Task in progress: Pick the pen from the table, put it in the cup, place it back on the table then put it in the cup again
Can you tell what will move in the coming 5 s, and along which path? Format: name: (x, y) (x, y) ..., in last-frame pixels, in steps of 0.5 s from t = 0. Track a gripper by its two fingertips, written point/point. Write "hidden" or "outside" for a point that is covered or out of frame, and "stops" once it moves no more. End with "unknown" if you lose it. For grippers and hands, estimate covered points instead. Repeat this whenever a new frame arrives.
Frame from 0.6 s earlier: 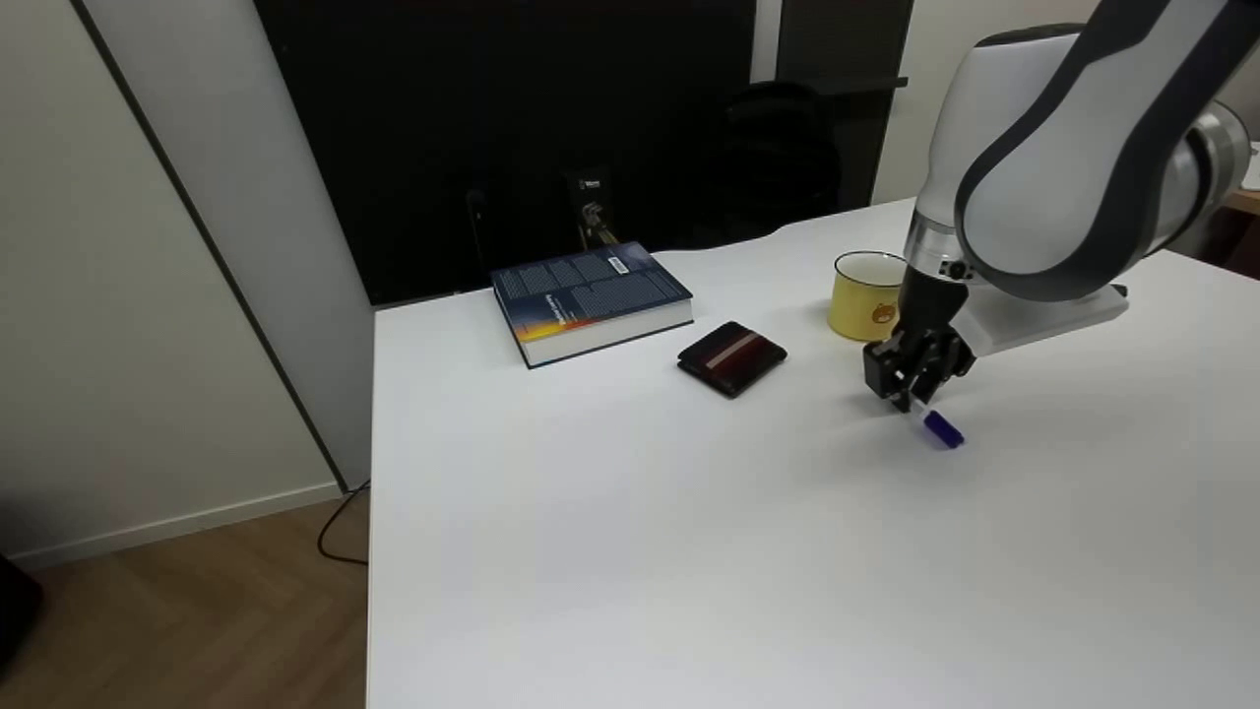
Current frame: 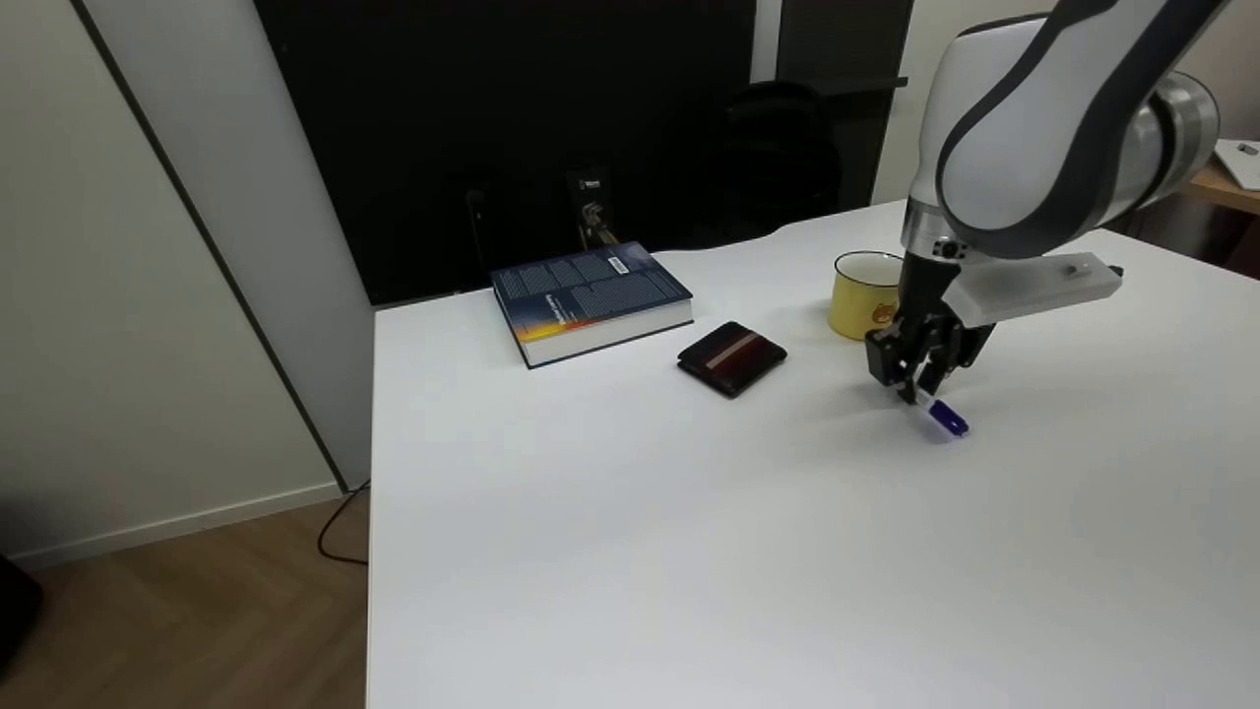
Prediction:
white pen with blue cap: (925, 400) (898, 364) (871, 329) (849, 290) (856, 252) (877, 240) (880, 238) (881, 245) (882, 251) stops
gripper: (921, 396)/(905, 400) (906, 372)/(889, 374) (876, 348)/(858, 349) (848, 296)/(831, 297) (856, 258)/(838, 256) (884, 249)/(866, 245) (879, 253)/(861, 246) (883, 261)/(866, 253) (890, 272)/(874, 263) stops

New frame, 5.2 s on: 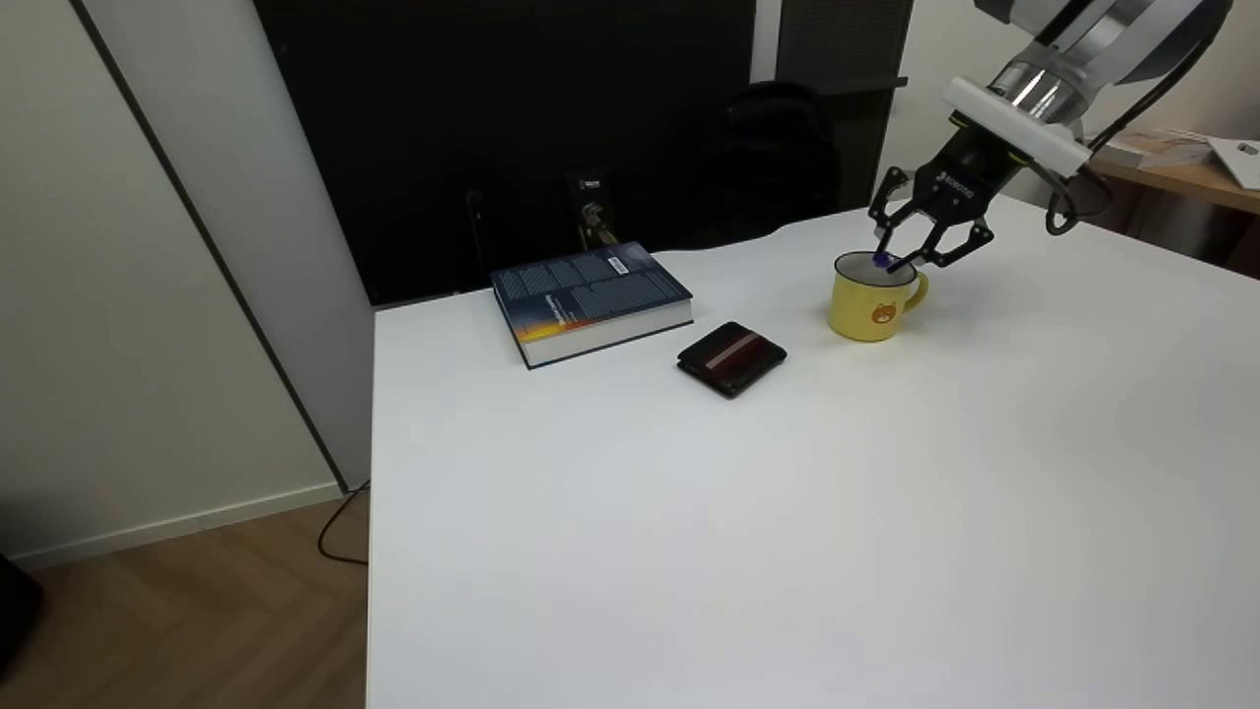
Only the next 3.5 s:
white pen with blue cap: (882, 256) (873, 270) (864, 284) (856, 296) stops
gripper: (890, 277)/(876, 266) (888, 280)/(873, 268) (897, 287)/(866, 261) (917, 293)/(858, 248) (913, 297)/(849, 260) (916, 283)/(852, 265) (902, 258)/(849, 257) (961, 244)/(903, 257)

